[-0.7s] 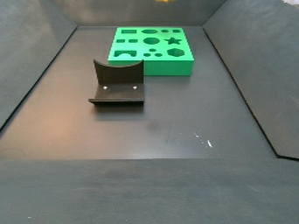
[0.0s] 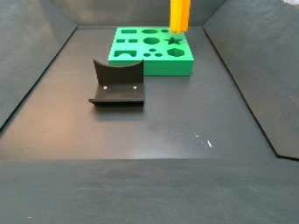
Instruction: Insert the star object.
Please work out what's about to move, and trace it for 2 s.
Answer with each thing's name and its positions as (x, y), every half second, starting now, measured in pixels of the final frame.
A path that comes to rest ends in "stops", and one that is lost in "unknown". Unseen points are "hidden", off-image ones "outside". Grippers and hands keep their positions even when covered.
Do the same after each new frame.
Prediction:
yellow star-shaped peg: (179, 15) (178, 20) (176, 21) stops

